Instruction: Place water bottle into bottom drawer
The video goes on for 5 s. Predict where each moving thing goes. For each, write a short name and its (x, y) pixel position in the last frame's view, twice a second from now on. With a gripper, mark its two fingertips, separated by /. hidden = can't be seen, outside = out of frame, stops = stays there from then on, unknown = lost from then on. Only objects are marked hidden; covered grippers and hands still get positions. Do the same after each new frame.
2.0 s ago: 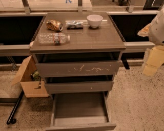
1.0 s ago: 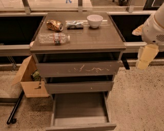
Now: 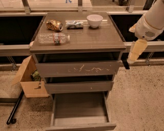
robot gripper with yellow fingers: (129, 62)/(129, 30) (122, 55)/(124, 26) (109, 51)/(113, 24) (97, 49)/(103, 24) (95, 49)/(101, 24) (92, 50)/(99, 24) (89, 50)/(96, 25) (89, 47)/(93, 29) (90, 41)/(91, 35) (85, 45)/(87, 31) (81, 49)/(84, 27)

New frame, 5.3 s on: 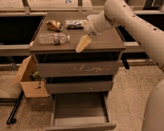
clear plastic water bottle: (54, 38) (54, 38) (54, 38) (54, 38) (54, 38) (54, 38) (53, 37) (56, 36) (61, 40) (66, 46) (70, 51)
robot gripper with yellow fingers: (78, 51)/(82, 25) (73, 50)/(78, 25) (68, 48)/(74, 25) (63, 47)/(70, 26) (60, 46)/(66, 29) (58, 44)/(62, 33) (56, 42)/(59, 34) (62, 42)/(64, 32) (67, 45)/(69, 34) (72, 51)/(73, 39) (77, 56)/(78, 43)

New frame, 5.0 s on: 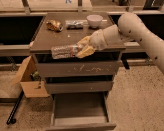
clear plastic water bottle: (70, 51) (78, 64) (83, 68) (87, 76) (91, 83) (93, 88) (93, 90) (94, 94) (95, 95) (93, 99) (91, 103)
robot gripper with yellow fingers: (77, 56)/(78, 43) (84, 69)/(84, 56) (88, 74)/(88, 62) (92, 81)/(92, 70) (96, 87)/(96, 77) (98, 92)/(98, 82) (98, 95)/(98, 85) (99, 98)/(99, 89) (99, 100)/(99, 90) (97, 103)/(97, 94) (95, 106)/(95, 98)

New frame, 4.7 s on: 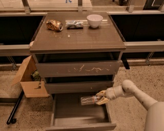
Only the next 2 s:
clear plastic water bottle: (93, 100) (92, 104) (92, 106) stops
robot gripper with yellow fingers: (97, 104)/(96, 95) (95, 107)/(95, 99) (95, 110)/(95, 102) stops

